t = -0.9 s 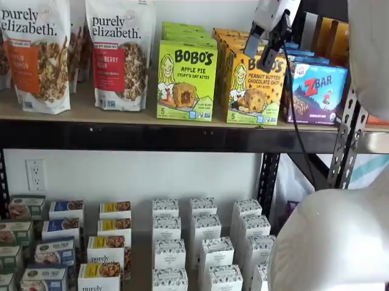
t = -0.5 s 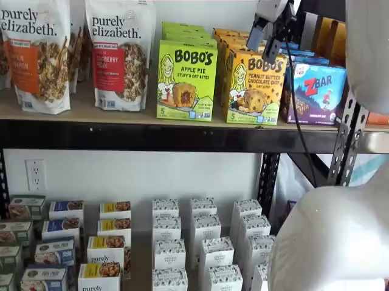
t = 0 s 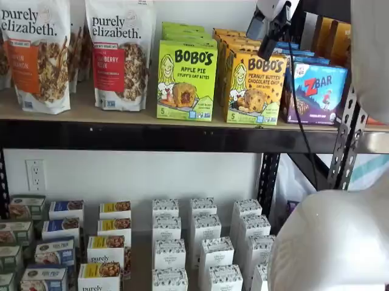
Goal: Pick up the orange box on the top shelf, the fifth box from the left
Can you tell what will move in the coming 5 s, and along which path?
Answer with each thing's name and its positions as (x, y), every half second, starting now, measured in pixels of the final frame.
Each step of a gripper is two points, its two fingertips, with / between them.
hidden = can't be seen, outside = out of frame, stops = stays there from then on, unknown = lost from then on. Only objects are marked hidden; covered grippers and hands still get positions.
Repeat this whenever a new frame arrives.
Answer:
robot gripper: (252, 38)/(263, 58) (263, 37)/(274, 56) (261, 37)/(273, 55) (258, 40)/(269, 60) (259, 49)/(272, 68) (260, 56)/(273, 74) (261, 61)/(274, 79) (263, 66)/(273, 81) (265, 72)/(270, 81) stops

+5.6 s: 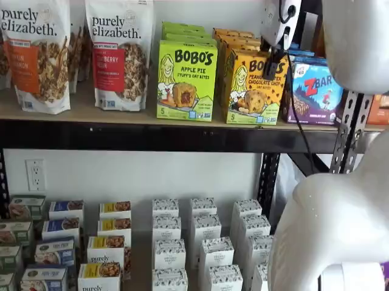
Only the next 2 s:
orange Bobo's peanut butter chocolate chip box: (255, 87) (257, 83) (261, 81) (265, 80) (271, 87)
robot gripper: (266, 73)/(269, 79) (268, 70)/(272, 76) (273, 67)/(277, 73) (279, 66)/(283, 72) (286, 73)/(290, 80)

